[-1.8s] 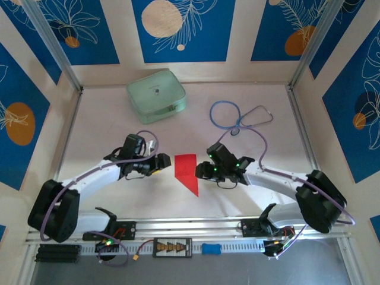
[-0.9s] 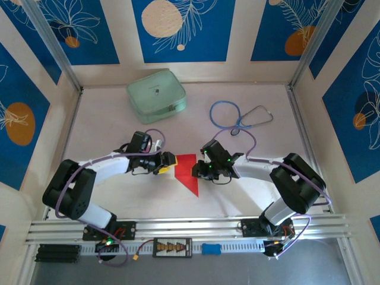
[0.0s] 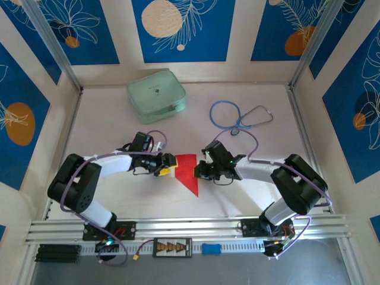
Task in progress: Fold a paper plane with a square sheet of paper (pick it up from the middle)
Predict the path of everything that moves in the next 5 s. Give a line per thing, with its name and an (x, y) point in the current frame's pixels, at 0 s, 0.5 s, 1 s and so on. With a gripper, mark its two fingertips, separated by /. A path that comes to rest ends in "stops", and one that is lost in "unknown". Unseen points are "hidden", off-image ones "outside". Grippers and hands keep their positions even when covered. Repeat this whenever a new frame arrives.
robot's left gripper: (170, 170)/(177, 165) (172, 169)/(179, 163) (175, 167)/(181, 162) (183, 163)/(183, 163) (183, 161)/(183, 161) (184, 161)/(187, 159) (187, 160)/(190, 157) (190, 158)/(192, 156) stops
robot's right gripper: (196, 174)/(197, 174) (197, 173)/(199, 173) (198, 173)/(199, 174) (198, 173)/(203, 174) (205, 174)/(215, 174) (215, 171)/(227, 170) (201, 184)/(212, 176) (198, 181)/(205, 174) stops

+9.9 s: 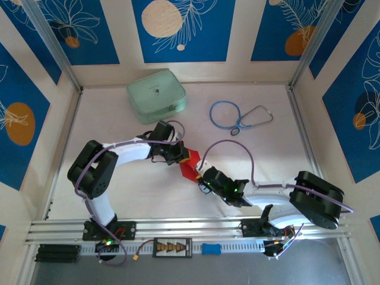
robot's left gripper: (189, 158)/(189, 158) (189, 158)/(189, 158) (189, 158)/(190, 158) (189, 158)/(190, 158) (186, 160)/(192, 156) (179, 156)/(189, 150) (179, 157)/(188, 151) (180, 157)/(189, 151) (181, 160)/(192, 153) (185, 158)/(189, 156) (187, 157)/(188, 157)

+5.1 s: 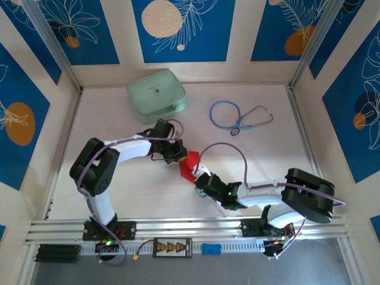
robot's left gripper: (187, 157)/(188, 157) (187, 157)/(188, 157) (187, 157)/(188, 157) (182, 157)/(190, 151) (181, 155)/(186, 152) (186, 158)/(187, 158) (186, 164)/(186, 164) (184, 167)/(185, 167) stops

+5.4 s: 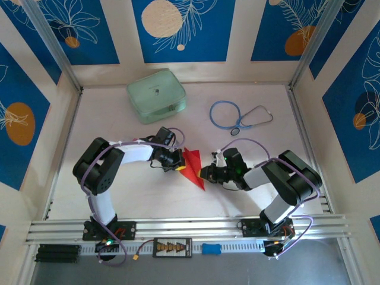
robot's left gripper: (184, 167)/(184, 167) (184, 167)/(185, 167) (191, 162)/(192, 161) (193, 160)/(195, 159) (195, 160)/(196, 159) stops

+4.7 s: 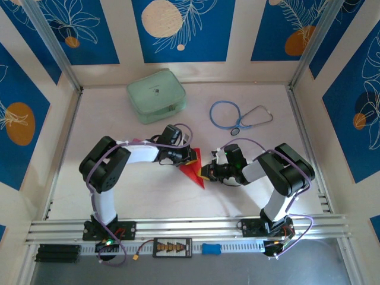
robot's right gripper: (199, 174)/(199, 174) (199, 174)/(199, 174) (199, 173)/(200, 174) (199, 178)/(201, 179) (200, 179)/(201, 180) (201, 181)/(202, 181) (201, 182)/(202, 183) (201, 184)/(203, 185) (203, 186)/(205, 187) stops

